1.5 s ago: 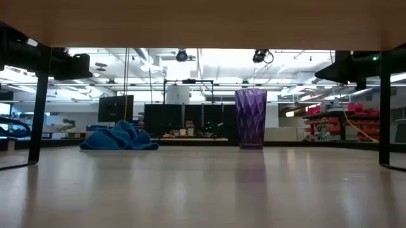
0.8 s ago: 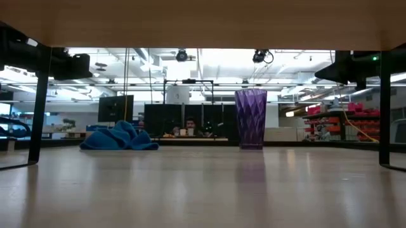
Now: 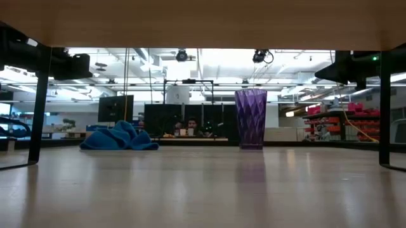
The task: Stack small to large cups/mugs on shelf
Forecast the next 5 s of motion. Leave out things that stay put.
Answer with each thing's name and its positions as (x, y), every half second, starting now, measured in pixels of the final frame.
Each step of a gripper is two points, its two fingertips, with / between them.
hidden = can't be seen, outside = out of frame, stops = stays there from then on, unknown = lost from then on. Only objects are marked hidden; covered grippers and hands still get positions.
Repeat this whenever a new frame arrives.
right gripper: (315, 74)/(317, 75) (315, 74)/(317, 75) (315, 74)/(317, 75) (315, 74)/(317, 75) (315, 74)/(317, 75) (315, 74)/(317, 75) (315, 74)/(317, 75) (314, 70)/(316, 70) outside outside (255, 74)/(257, 73)

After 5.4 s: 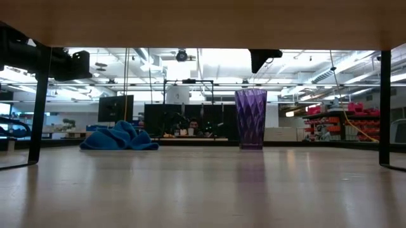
purple faceted plastic cup: (251, 118) (251, 118) (251, 118) (252, 118) (251, 118) (252, 110) (247, 61) (292, 49) (303, 73) (300, 77) (295, 84)
right gripper: (254, 72)/(254, 73) (262, 85)/(260, 86) (264, 95)/(259, 94) (264, 103)/(259, 102) (262, 104)/(259, 103) (261, 94)/(258, 94) outside outside (301, 60)/(294, 61) (298, 56)/(293, 58) (295, 61)/(291, 63)

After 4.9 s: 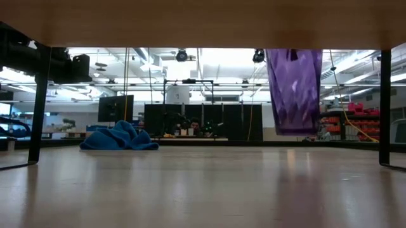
purple faceted plastic cup: (294, 81) (296, 95) (292, 94) (293, 96) (300, 104) (300, 104) (299, 104) stops
right gripper: (295, 59)/(291, 60) (295, 71)/(290, 73) (292, 71)/(287, 73) (293, 73)/(287, 75) (299, 80)/(292, 82) (299, 80)/(292, 82) (303, 76)/(294, 80) (307, 72)/(296, 78) (311, 68)/(298, 75) stops

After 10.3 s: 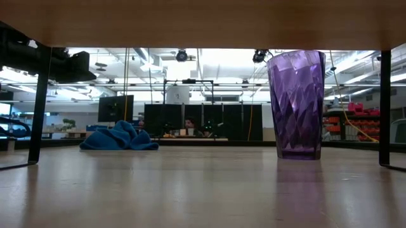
yellow mug with white handle: hidden hidden hidden hidden (391, 102) (337, 82) (270, 61) (203, 57) (177, 66) (167, 84) (167, 92)
right gripper: outside outside outside outside outside outside (281, 52)/(278, 52) (214, 46)/(210, 46) (189, 54)/(185, 54) (181, 73)/(177, 73) (182, 80)/(178, 80)

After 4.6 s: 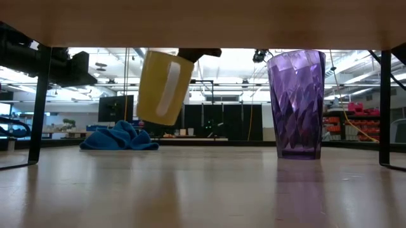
yellow mug with white handle: (165, 88) (167, 93) (168, 96) (170, 101) (172, 111) (172, 115) stops
right gripper: (180, 77)/(176, 77) (182, 81)/(179, 81) (184, 85)/(180, 85) (186, 89)/(182, 89) (190, 98)/(186, 98) (191, 102)/(187, 102) (195, 101)/(184, 101) outside outside outside outside

